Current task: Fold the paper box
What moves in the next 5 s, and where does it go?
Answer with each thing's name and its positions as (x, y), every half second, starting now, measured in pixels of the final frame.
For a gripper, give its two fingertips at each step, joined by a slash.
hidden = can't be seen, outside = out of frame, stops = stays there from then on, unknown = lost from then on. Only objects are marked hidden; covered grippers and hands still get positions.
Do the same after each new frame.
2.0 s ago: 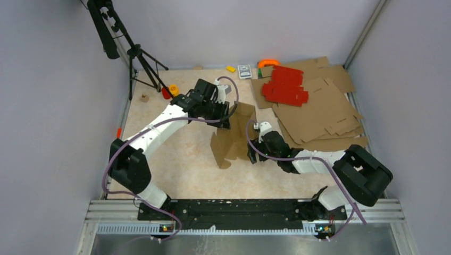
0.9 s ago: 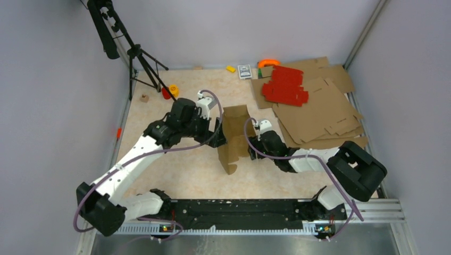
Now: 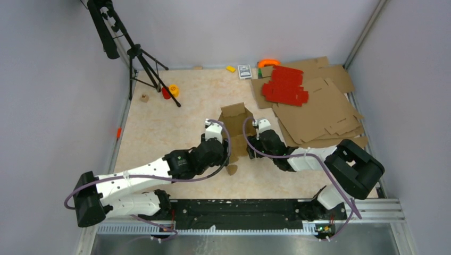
robot's left gripper: (218, 150)/(229, 153) (221, 148)/(221, 148) (221, 150)/(221, 150) (224, 150)/(224, 150) (223, 149)/(223, 149) (222, 150)/(222, 150) (217, 145)/(217, 145) (218, 135)/(218, 135) (219, 135)/(219, 135) (217, 135)/(217, 135) (214, 129)/(214, 129)
robot's right gripper: (248, 149)/(259, 144) (245, 148)/(260, 139) (239, 147)/(251, 136) (243, 141)/(256, 132) (258, 122)/(272, 118) (253, 114)/(262, 106) (251, 115)/(251, 115) (250, 123)/(250, 123) (252, 130)/(262, 126) (244, 150)/(256, 141) (238, 155)/(250, 143)

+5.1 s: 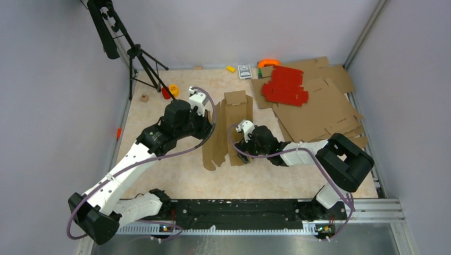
brown cardboard box blank: (228, 130) (228, 130) (233, 133) (238, 136) (242, 135) (245, 133) (247, 133) (247, 134) (247, 133) (243, 133) (238, 133)
robot's left gripper: (213, 128)/(213, 128) (214, 129)/(214, 129) (220, 138)/(220, 138) (230, 142)/(230, 142) (229, 145)/(229, 145) (229, 145)/(229, 145) (229, 146)/(229, 146) (229, 146)/(229, 146) (229, 147)/(229, 147) stops
robot's right gripper: (238, 154)/(250, 142) (240, 153)/(253, 141) (243, 154)/(254, 144) (244, 154)/(253, 146) (245, 152)/(255, 146) (251, 149)/(255, 147) (250, 149)/(260, 146) (252, 147)/(265, 144) (253, 150)/(265, 148) (250, 140)/(262, 139) (252, 138)/(261, 137)

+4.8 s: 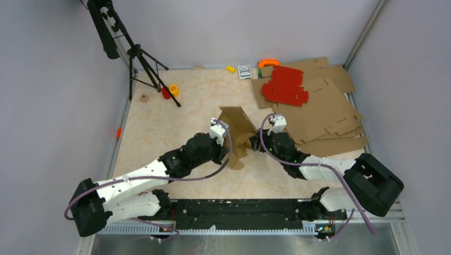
robot's left gripper: (229, 150)/(229, 150) (229, 151)/(229, 151) (233, 152)/(233, 152) (234, 153)/(234, 153) (232, 154)/(232, 154) (234, 155)/(234, 155) (236, 155)/(236, 155) stops
robot's right gripper: (250, 137)/(261, 135) (258, 139)/(260, 139) (256, 140)/(257, 140) (255, 137)/(257, 137) (256, 136)/(259, 136) (254, 138)/(254, 138) (251, 137)/(252, 137) (250, 137)/(250, 137) (248, 139)/(250, 142) (253, 138)/(260, 140) (255, 128)/(265, 126)

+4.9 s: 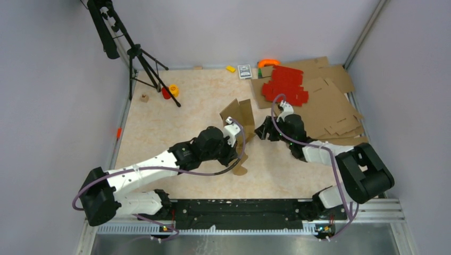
brown cardboard box blank: (238, 131) (238, 131) (238, 130) (243, 133) (247, 135) (251, 139) (252, 141) (253, 137) (254, 137) (253, 137) (250, 132)
robot's left gripper: (238, 156)/(238, 156) (238, 156)/(238, 156) (238, 156)/(238, 156) (238, 156)/(238, 156) (237, 145)/(237, 145) (242, 138)/(242, 138) (245, 136)/(245, 136) (246, 133)/(246, 133) (252, 147)/(252, 147) (249, 156)/(249, 156) (248, 159)/(248, 159)
robot's right gripper: (256, 130)/(266, 130) (244, 118)/(256, 110) (250, 118)/(250, 118) (256, 130)/(256, 130) (265, 138)/(265, 138) (270, 143)/(270, 143) (272, 149)/(272, 149) (269, 142)/(269, 142) (270, 140)/(270, 140) (268, 143)/(268, 143) (266, 143)/(266, 143)

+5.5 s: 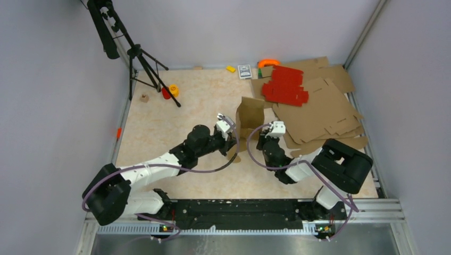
brown cardboard box blank: (247, 127) (246, 126) (244, 130) (245, 130) (242, 128) (236, 121) (235, 120) (237, 122) (239, 123) (241, 125) (241, 142)
robot's left gripper: (239, 140)/(239, 140) (237, 139)/(237, 139) (240, 143)/(240, 143) (242, 144)/(244, 146) (229, 144)/(232, 146) (230, 146)/(231, 147) (230, 147)/(230, 148) (230, 147)/(230, 148) (230, 147)/(231, 148) (233, 142)/(235, 143) (199, 128)/(215, 128)
robot's right gripper: (261, 131)/(261, 131) (258, 131)/(258, 131) (256, 132)/(256, 132) (257, 134)/(257, 134) (257, 134)/(257, 134) (255, 135)/(257, 134) (252, 115)/(264, 114) (246, 119)/(254, 120) (258, 121)/(258, 121) (266, 125)/(266, 125) (269, 126)/(269, 126)

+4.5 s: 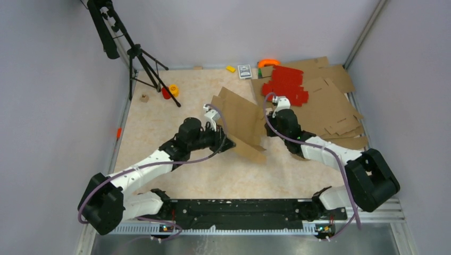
brown cardboard box blank: (241, 124) (241, 141) (240, 157) (243, 154) (256, 150) (261, 147) (257, 144) (254, 145) (249, 139) (249, 129) (251, 125)
robot's left gripper: (233, 143)/(235, 144) (201, 129)/(216, 130) (204, 121)/(218, 122) (225, 120)/(230, 123) (237, 128)/(237, 128) (232, 129)/(232, 129) (231, 127)/(231, 127) (231, 127)/(231, 127) (230, 127)/(230, 127) (217, 124)/(229, 127) (207, 129)/(218, 131)
robot's right gripper: (266, 125)/(266, 125) (269, 126)/(269, 126) (264, 132)/(264, 132) (262, 125)/(262, 125) (258, 115)/(258, 115) (252, 109)/(268, 98) (278, 127)/(299, 125) (281, 143)/(299, 148) (274, 140)/(274, 140) (271, 126)/(271, 126) (281, 120)/(281, 120)

